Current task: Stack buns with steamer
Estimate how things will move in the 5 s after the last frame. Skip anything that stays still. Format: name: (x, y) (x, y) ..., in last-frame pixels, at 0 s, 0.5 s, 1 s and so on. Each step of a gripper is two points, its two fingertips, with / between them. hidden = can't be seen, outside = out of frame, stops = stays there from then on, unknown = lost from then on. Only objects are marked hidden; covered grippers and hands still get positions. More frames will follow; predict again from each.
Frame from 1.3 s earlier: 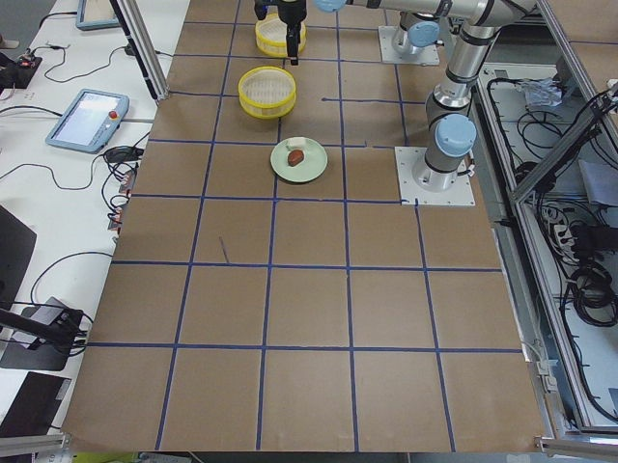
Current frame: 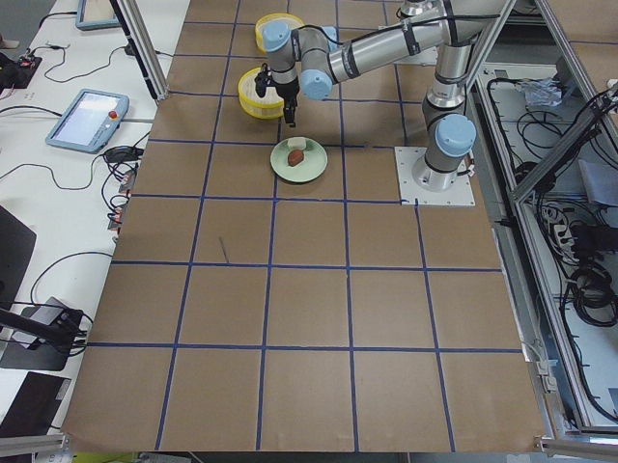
yellow steamer basket: (280, 36) (280, 36) (280, 36) (280, 36) (280, 35) (278, 31) (275, 29) (269, 31) (264, 34) (261, 44) (262, 63)
right gripper: (292, 126)/(292, 121) (291, 133)/(291, 127) (291, 140)/(291, 134) (290, 145)/(290, 139) (289, 142)/(289, 137) (280, 116)/(279, 111) (273, 103)/(272, 98) (277, 121)/(276, 116) (281, 139)/(280, 133) (285, 151)/(284, 145) (288, 158)/(288, 152)
left gripper: outside outside outside (278, 20)/(278, 15) (280, 22)/(280, 17) (279, 18)/(279, 13) (275, 15)/(276, 10) (273, 17)/(273, 12) (270, 18)/(271, 13) (270, 28)/(271, 23) (273, 48)/(274, 43)

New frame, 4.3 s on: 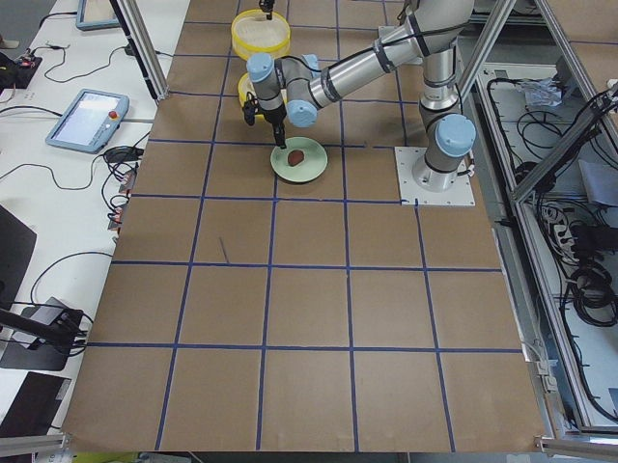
brown bun: (295, 157) (295, 157) (295, 157) (296, 154) hidden hidden (268, 50) hidden hidden hidden (269, 68)
yellow steamer basket: (261, 36) (262, 54) (263, 73) stops
right gripper: (283, 149)/(282, 143) (287, 155)/(286, 149) (291, 162)/(291, 155) (290, 153)/(290, 147) (277, 113)/(277, 107) (268, 77)/(268, 71) (266, 57)/(266, 51) (265, 66)/(265, 59) (266, 84)/(265, 77) (267, 109)/(267, 103) (268, 127)/(267, 122)
left gripper: (268, 19)/(269, 14) (271, 39)/(272, 34) (274, 59)/(275, 54) (275, 61)/(275, 56) (275, 61)/(276, 57) (276, 57)/(277, 52) (277, 49)/(277, 43) outside outside outside outside

